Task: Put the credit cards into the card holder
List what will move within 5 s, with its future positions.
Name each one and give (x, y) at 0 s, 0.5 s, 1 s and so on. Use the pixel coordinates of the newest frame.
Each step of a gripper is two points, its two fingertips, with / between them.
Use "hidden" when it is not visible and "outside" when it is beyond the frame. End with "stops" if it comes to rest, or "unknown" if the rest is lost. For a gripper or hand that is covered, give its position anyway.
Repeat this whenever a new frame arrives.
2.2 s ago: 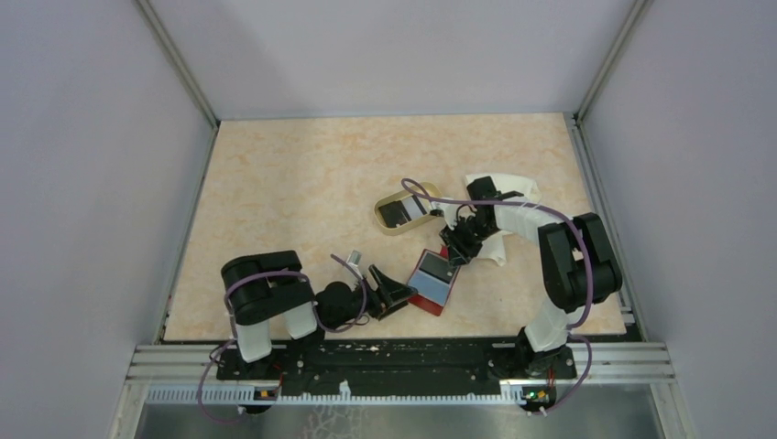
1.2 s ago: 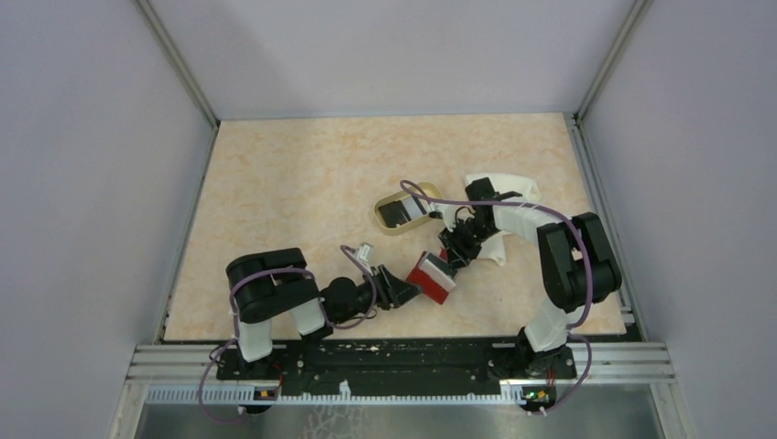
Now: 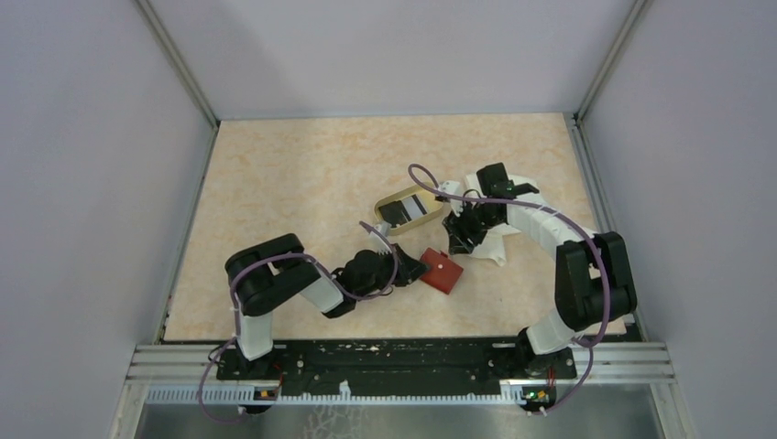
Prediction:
robot's right gripper: (451, 251)/(457, 240) (444, 251)/(449, 239) (440, 251)/(442, 244) (440, 255)/(443, 247) (443, 252)/(443, 251) (443, 256)/(443, 256) (443, 260)/(443, 260) (443, 269)/(443, 269) stops

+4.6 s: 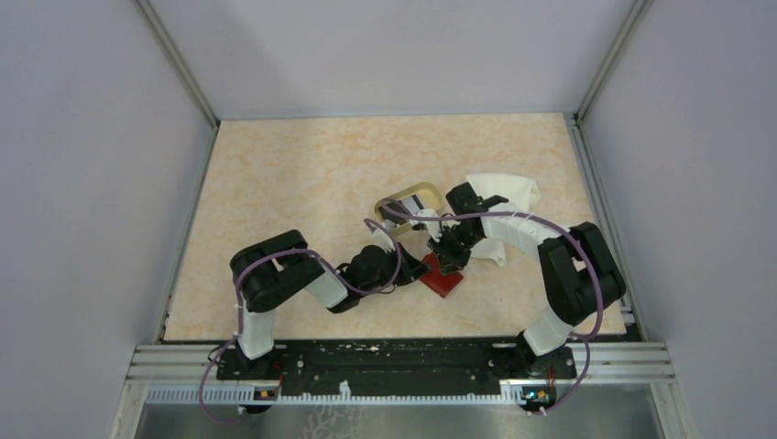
robot's right gripper: (442, 273)/(442, 273) (442, 275)/(442, 275) (440, 273)/(442, 266) (443, 278)/(446, 256) (444, 262)/(446, 256) (446, 257)/(446, 257) (444, 269)/(444, 269) (445, 270)/(445, 270) (441, 273)/(441, 273) stops

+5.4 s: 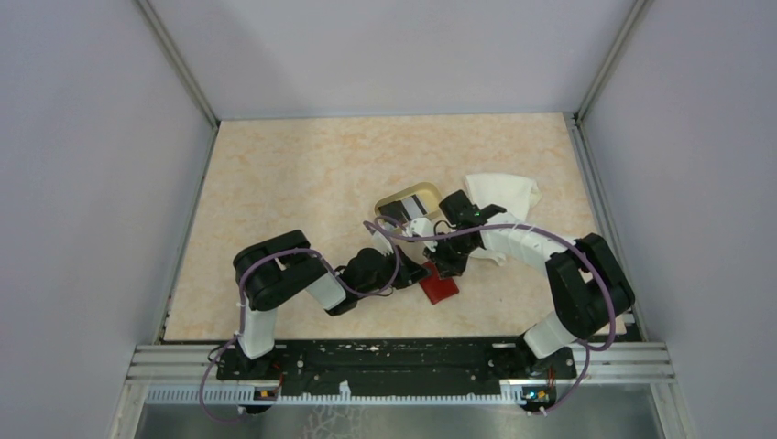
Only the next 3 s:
robot's left gripper: (431, 272)/(431, 272) (430, 272)/(430, 272) (430, 272)/(430, 272) (430, 272)/(430, 272) (414, 246)/(429, 253) (354, 226)/(372, 244) (339, 239)/(356, 257)
robot's right gripper: (440, 277)/(440, 277) (440, 278)/(440, 278) (438, 278)/(438, 278) (433, 291)/(435, 281) (462, 230)/(483, 202) (468, 196)/(498, 170) (465, 196)/(497, 174)

